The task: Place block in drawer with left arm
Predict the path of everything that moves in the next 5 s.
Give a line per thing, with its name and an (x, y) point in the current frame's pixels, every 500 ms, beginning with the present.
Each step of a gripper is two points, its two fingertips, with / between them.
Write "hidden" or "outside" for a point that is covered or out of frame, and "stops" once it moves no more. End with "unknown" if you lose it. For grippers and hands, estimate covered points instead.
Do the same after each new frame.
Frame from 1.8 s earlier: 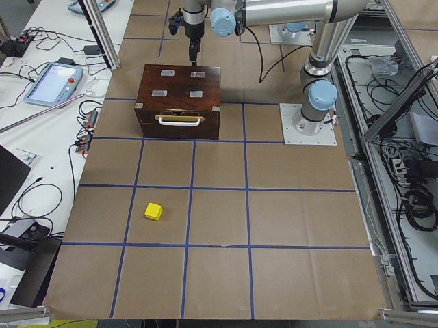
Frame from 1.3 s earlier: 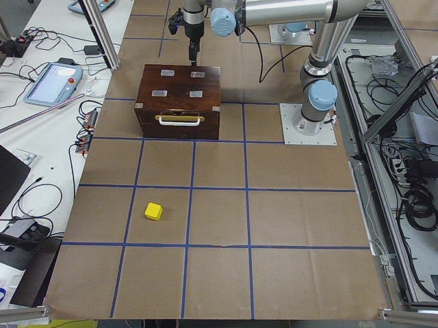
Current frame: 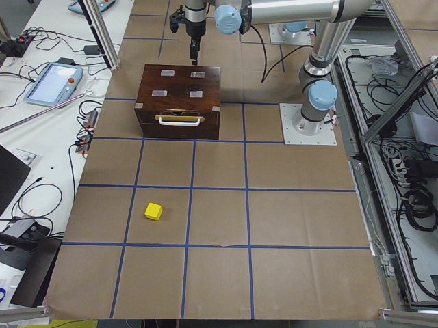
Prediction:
robot's left gripper: (195, 65)/(198, 52) (193, 82)/(192, 68) (194, 111)/(190, 94) (185, 136)/(183, 118) (177, 143)/(176, 123) (176, 143)/(175, 123) (175, 140)/(175, 120) (176, 141)/(176, 121) (176, 142)/(176, 123) (176, 145)/(178, 125) (181, 153)/(183, 134)

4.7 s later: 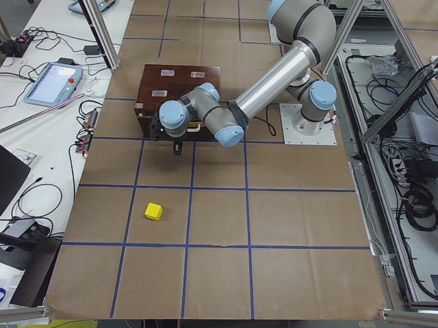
wooden drawer with white handle: (179, 122) (178, 124) (178, 126) (178, 129) (177, 131) stops
robot's left gripper: (179, 149)/(180, 129) (183, 157)/(184, 137) (185, 162)/(185, 142) (187, 169)/(187, 148) (189, 174)/(189, 154) (189, 176)/(189, 155) (184, 176)/(185, 155) (179, 182)/(181, 160) (166, 203)/(169, 181) (152, 222)/(157, 200) (149, 223)/(155, 202)

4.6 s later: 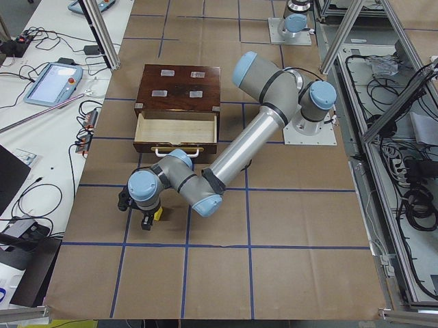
yellow block: (153, 211) (153, 211) (153, 211) (153, 210) (153, 202) (159, 184) (171, 158) (183, 131) (184, 129) (183, 132) (183, 133)
robot's left gripper: (151, 223)/(156, 201) (148, 222)/(155, 201) (148, 221)/(155, 200) (148, 221)/(155, 202) (148, 216)/(152, 204) (158, 184)/(162, 171) (186, 143)/(187, 132) (186, 133)/(186, 122) (181, 138)/(182, 128) stops

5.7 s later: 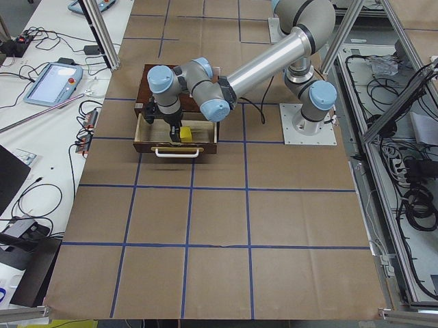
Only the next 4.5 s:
robot's left gripper: (179, 140)/(180, 126) (177, 125)/(179, 110) (182, 84)/(184, 69) (201, 65)/(202, 52) (209, 67)/(209, 54) stops

